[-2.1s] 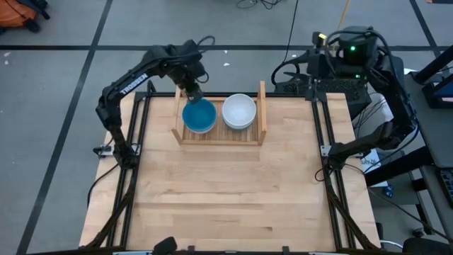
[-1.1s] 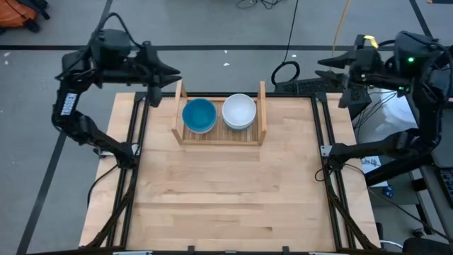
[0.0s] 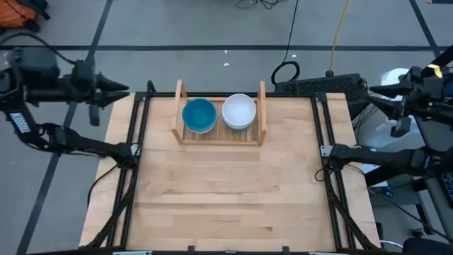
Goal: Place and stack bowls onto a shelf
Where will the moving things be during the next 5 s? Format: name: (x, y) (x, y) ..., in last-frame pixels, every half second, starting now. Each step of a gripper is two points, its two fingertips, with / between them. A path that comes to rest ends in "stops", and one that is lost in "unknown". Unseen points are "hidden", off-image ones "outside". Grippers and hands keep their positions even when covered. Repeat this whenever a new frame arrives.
robot's left gripper: (131, 89)/(132, 94) (116, 93)/(117, 99) (121, 105)/(122, 110) (114, 115)/(115, 120) (117, 124)/(117, 129) (114, 131)/(114, 135) (119, 134)/(119, 138) (138, 132)/(138, 137) (154, 132)/(153, 136) (163, 137)/(162, 141) (167, 144)/(166, 148)
robot's right gripper: (360, 93)/(362, 85) (356, 100)/(358, 93) (337, 105)/(339, 99) (342, 111)/(344, 105) (335, 116)/(337, 110) (340, 117)/(341, 112) (332, 115)/(333, 110) (309, 117)/(311, 111) (299, 120)/(300, 114) (290, 126)/(291, 121) (287, 128)/(288, 123)

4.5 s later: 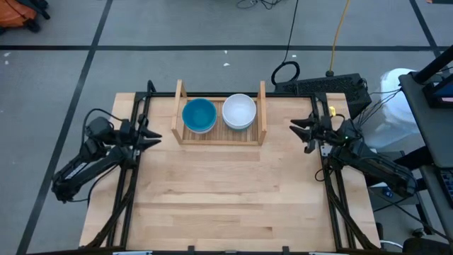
robot's left gripper: (163, 137)/(162, 141) (167, 144)/(166, 148) (171, 149)/(170, 153) (174, 150)/(172, 153) (175, 147)/(174, 151) (176, 134)/(176, 138) (177, 131)/(178, 135) (181, 138)/(181, 142) stops
robot's right gripper: (290, 126)/(291, 121) (287, 128)/(288, 123) (285, 131)/(286, 126) stops

